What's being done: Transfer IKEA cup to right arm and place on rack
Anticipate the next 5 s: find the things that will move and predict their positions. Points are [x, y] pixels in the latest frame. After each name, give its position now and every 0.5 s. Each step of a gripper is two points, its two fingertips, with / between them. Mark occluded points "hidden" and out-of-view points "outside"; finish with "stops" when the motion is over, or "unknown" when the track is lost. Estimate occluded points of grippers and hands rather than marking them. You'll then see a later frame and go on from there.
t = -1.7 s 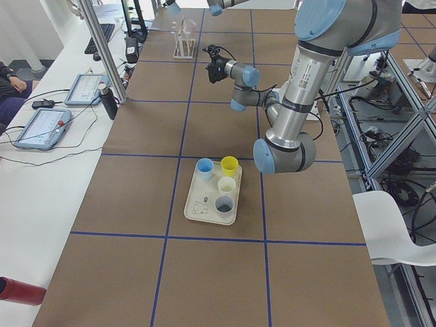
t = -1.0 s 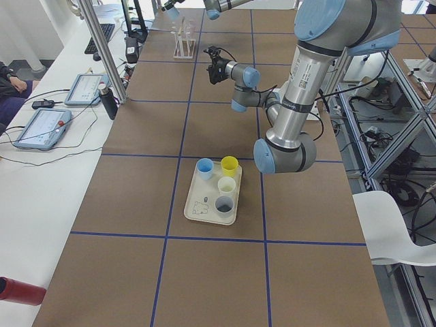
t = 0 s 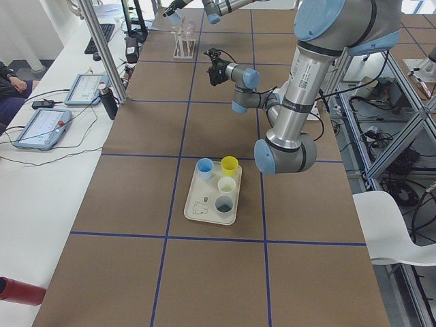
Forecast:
pale blue cup: [175, 18] [175, 20] [176, 21] [175, 24] stops
robot's left gripper: [208, 70]/[205, 53] [208, 72]/[205, 55] [207, 72]/[205, 56] [208, 72]/[205, 56] [208, 72]/[205, 55] [208, 78]/[207, 60] [207, 94]/[208, 75] [201, 119]/[205, 102] [194, 143]/[202, 128] [192, 168]/[202, 153] [191, 180]/[201, 166]
robot's right gripper: [165, 17]/[167, 12] [165, 18]/[167, 13] [165, 19]/[168, 14] [166, 19]/[169, 12] [164, 16]/[167, 9] [165, 5]/[167, 1] [173, 0]/outside [180, 9]/[182, 10] [185, 21]/[188, 24] [188, 29]/[191, 32] [190, 31]/[192, 34]

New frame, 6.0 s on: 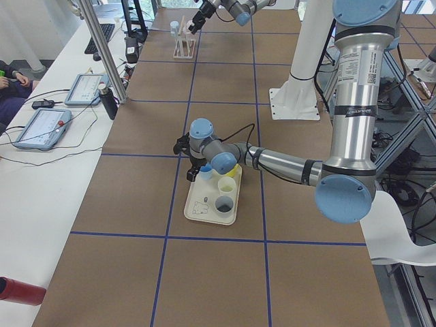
blue cup: [205, 169] [205, 169] [205, 170] [199, 169] [184, 164] [177, 139] [173, 107] [172, 91] [172, 75] [172, 60] [181, 50]
robot's left gripper: [193, 180]/[203, 166] [196, 181]/[203, 171] [199, 179]/[201, 174] [200, 174]/[201, 173] [184, 172]/[184, 171] [164, 141]/[164, 140] [167, 112]/[167, 112] [173, 90]/[173, 89] [172, 76]/[172, 75] [179, 66]/[179, 66] [187, 56]/[186, 56]
robot's right gripper: [190, 32]/[193, 35] [190, 32]/[193, 36] [190, 33]/[193, 36] [190, 32]/[193, 36] [190, 32]/[192, 36] [189, 32]/[191, 36] [185, 30]/[189, 37] [185, 28]/[189, 38] [188, 25]/[192, 38] [193, 24]/[196, 39] [194, 28]/[198, 43]

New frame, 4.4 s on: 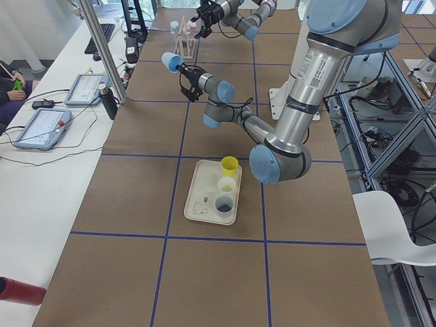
blue cup: [171, 61] [180, 51] [186, 47] [193, 43] [199, 39] [201, 38] [202, 37] [200, 36] [198, 34] [195, 29] [192, 23]
robot's left gripper: [177, 68]/[177, 67] [186, 57]/[185, 57] [193, 50]/[193, 50] [201, 46]/[200, 46] [205, 45]/[205, 44] [206, 43]/[206, 43] [207, 43]/[206, 43] [208, 44]/[205, 41] [212, 46]/[203, 36] [213, 52]/[206, 39] [213, 61]/[209, 45]
robot's right gripper: [192, 23]/[195, 39] [194, 28]/[198, 43] [194, 29]/[198, 44] [195, 30]/[198, 44] [195, 30]/[198, 45] [195, 30]/[199, 45] [195, 31]/[199, 45] [195, 33]/[197, 44] [191, 29]/[193, 40] [179, 21]/[182, 31] [179, 21]/[182, 23]

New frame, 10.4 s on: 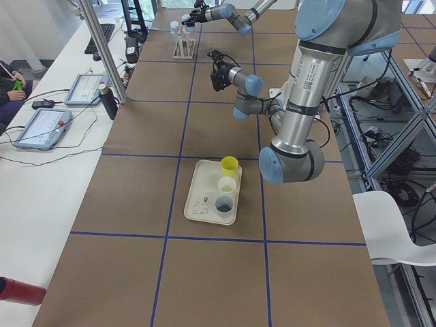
blue cup: [187, 22] [188, 23] [188, 24] [189, 26] [189, 29] stops
robot's left gripper: [213, 70]/[209, 54] [213, 70]/[209, 54] [213, 70]/[209, 54] [213, 70]/[209, 54] [213, 70]/[209, 54] [213, 76]/[209, 59] [209, 100]/[208, 81] [207, 133]/[209, 114] [207, 168]/[213, 148] [211, 204]/[220, 185] [211, 219]/[221, 201]
robot's right gripper: [183, 24]/[186, 18] [184, 27]/[187, 21] [184, 27]/[187, 22] [184, 28]/[187, 22] [184, 28]/[188, 20] [186, 25]/[189, 18] [191, 27]/[193, 21] [195, 30]/[195, 25] [196, 32]/[197, 30] [194, 32]/[197, 35] [195, 35]/[199, 39]

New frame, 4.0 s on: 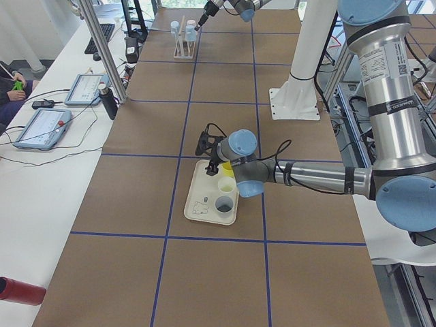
robot's left gripper: [207, 167]/[212, 148] [211, 204]/[220, 185] [211, 219]/[221, 201] [213, 224]/[222, 205] [216, 223]/[226, 205] [218, 221]/[223, 211] [220, 216]/[220, 215] [198, 210]/[198, 210] [173, 183]/[173, 182] [161, 146]/[161, 146] [164, 119]/[164, 118]
robot's right gripper: [196, 32]/[197, 29] [194, 32]/[197, 35] [195, 35]/[199, 39] [195, 36]/[199, 39] [195, 36]/[199, 39] [195, 36]/[199, 39] [195, 35]/[199, 39] [195, 35]/[199, 39] [195, 37]/[199, 43] [194, 41]/[199, 50] [196, 46]/[201, 57]

